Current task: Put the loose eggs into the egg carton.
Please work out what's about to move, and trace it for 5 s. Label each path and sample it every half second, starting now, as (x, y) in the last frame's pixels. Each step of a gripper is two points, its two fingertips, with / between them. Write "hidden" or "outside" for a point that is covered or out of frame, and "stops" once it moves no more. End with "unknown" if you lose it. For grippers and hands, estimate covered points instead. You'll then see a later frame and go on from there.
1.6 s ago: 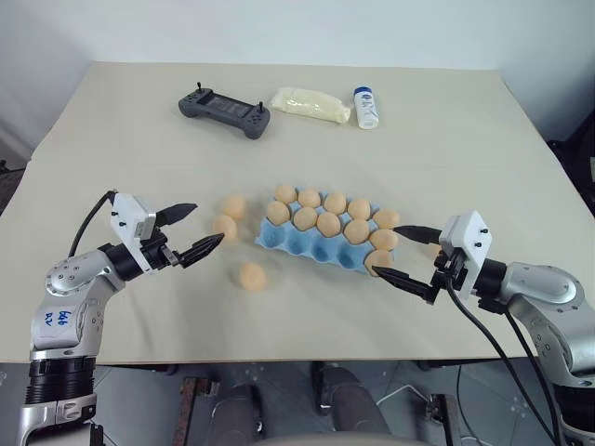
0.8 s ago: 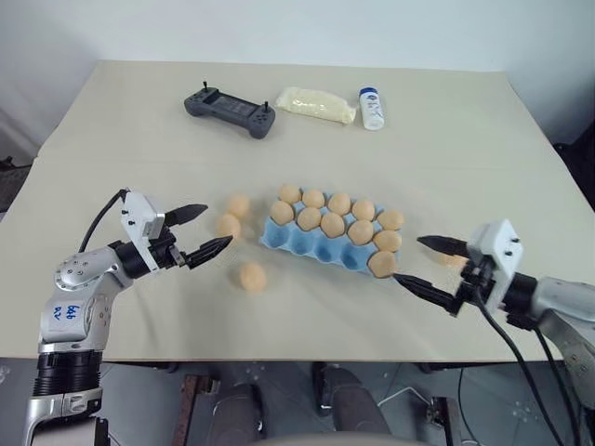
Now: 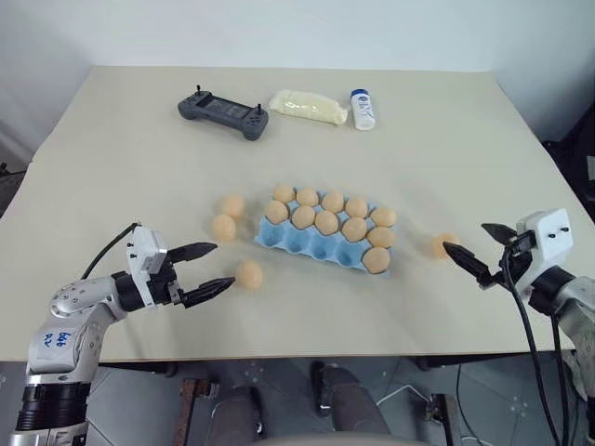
brown egg: (444, 245) (425, 235) (406, 225) (365, 228) (349, 242) (353, 251) (352, 252) (350, 250) stops
brown egg: (248, 275) (248, 275) (248, 275) (249, 276) (250, 278) (250, 278) (249, 277) (247, 277) (246, 276) (248, 275) (269, 264)
left gripper: (218, 245)/(235, 278) (216, 239)/(236, 272) (215, 233)/(236, 267) (217, 228)/(239, 262) (216, 228)/(239, 263) (212, 231)/(237, 264) (205, 239)/(236, 266) (216, 249)/(250, 272) (227, 259)/(264, 278) (244, 257)/(278, 272) (263, 251)/(286, 260)
right gripper: (481, 225)/(443, 242) (448, 219)/(417, 236) (416, 213)/(391, 230) (369, 217)/(348, 237) (353, 225)/(334, 249) (354, 209)/(339, 245) (363, 215)/(354, 255) (361, 222)/(358, 263) (358, 229)/(362, 272) (358, 232)/(361, 275) (366, 229)/(366, 272)

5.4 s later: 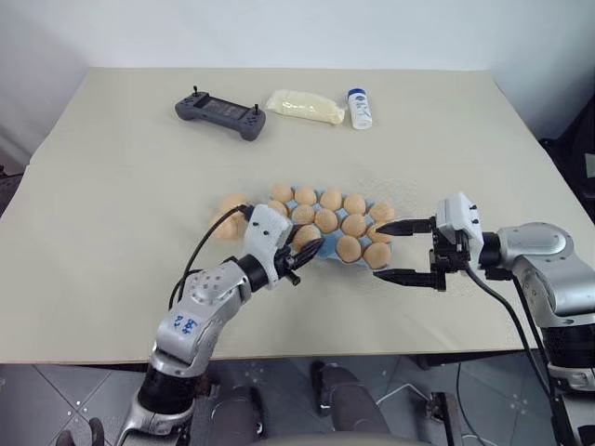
brown egg: (307, 239) (322, 244) stops
brown egg: (224, 227) (226, 227) (226, 227) (225, 227) (224, 227) (224, 227) (224, 231) (260, 211) (295, 230) (301, 236) (300, 238)
left gripper: (301, 226)/(324, 239) (314, 219)/(344, 243) (268, 232)/(300, 254) (217, 236)/(252, 252) (190, 228)/(225, 239) (215, 220)/(247, 231) (218, 221)/(243, 229) (254, 199)/(280, 214) (294, 206)/(319, 231) (248, 225)/(277, 246) (156, 253)/(192, 263)

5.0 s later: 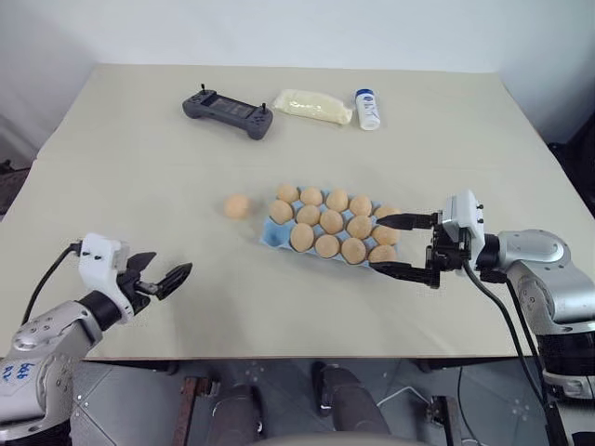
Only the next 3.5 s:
brown egg: (237, 206) (235, 206) (235, 206) (232, 203) (249, 207) (262, 221) (273, 230) (277, 234)
left gripper: (156, 253)/(192, 263) (192, 203)/(226, 218) (232, 194)/(261, 211) (240, 191)/(254, 200) (265, 197)/(277, 209) (247, 199)/(264, 218) (221, 196)/(244, 223) (205, 203)/(231, 232)

